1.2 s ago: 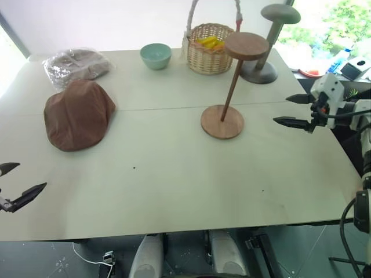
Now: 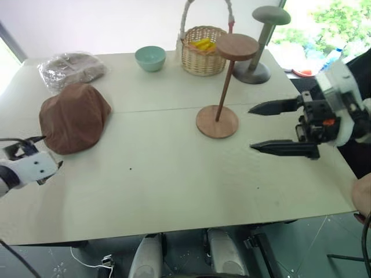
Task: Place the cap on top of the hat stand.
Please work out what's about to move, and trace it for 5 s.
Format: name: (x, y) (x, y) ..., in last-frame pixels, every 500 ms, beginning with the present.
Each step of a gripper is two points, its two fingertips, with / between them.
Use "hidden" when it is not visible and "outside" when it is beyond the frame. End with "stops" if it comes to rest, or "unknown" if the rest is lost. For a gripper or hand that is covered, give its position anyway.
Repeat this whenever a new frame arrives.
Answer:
brown flat cap: (74, 119) (81, 114) (90, 109) (94, 105) (98, 96) (138, 52) (214, 16) (246, 54) (242, 57) (237, 61) (239, 62)
left gripper: (46, 137)/(63, 162) (59, 132)/(73, 154) (67, 119)/(81, 138) (79, 119)/(85, 129) (81, 108)/(84, 112) (79, 92)/(82, 96) outside (208, 46)/(205, 50) (179, 57)/(181, 72) (151, 68)/(157, 94) (146, 69)/(146, 91)
right gripper: (248, 112)/(249, 146) (243, 108)/(242, 142) (243, 95)/(238, 129) (244, 90)/(237, 122) (252, 82)/(243, 113) (286, 64)/(272, 93) (323, 45)/(303, 72) (327, 42)/(305, 68) (297, 55)/(277, 88) (266, 69)/(248, 108) (238, 63)/(221, 102)

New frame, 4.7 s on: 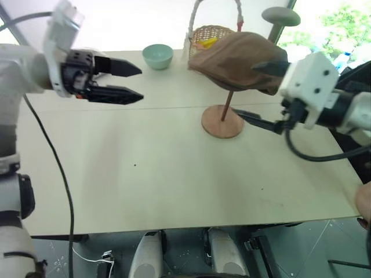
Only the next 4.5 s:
brown flat cap: (240, 62) (239, 61) (240, 61) (237, 57) (234, 57) (235, 61) (232, 63) (232, 63) stops
left gripper: (142, 72)/(144, 97) (148, 67)/(148, 88) (149, 64)/(149, 84) (142, 52)/(147, 72) (128, 38)/(136, 56) (121, 29)/(131, 48) (133, 32)/(142, 51) (136, 33)/(145, 52) (133, 33)/(142, 52) (132, 32)/(141, 52)
right gripper: (251, 68)/(231, 109) (229, 60)/(213, 97) (221, 65)/(221, 82) (231, 50)/(235, 66) (239, 59)/(245, 71) (249, 63)/(252, 76) (258, 74)/(249, 92) (258, 74)/(248, 91) (255, 76)/(252, 89) (254, 75)/(252, 94)

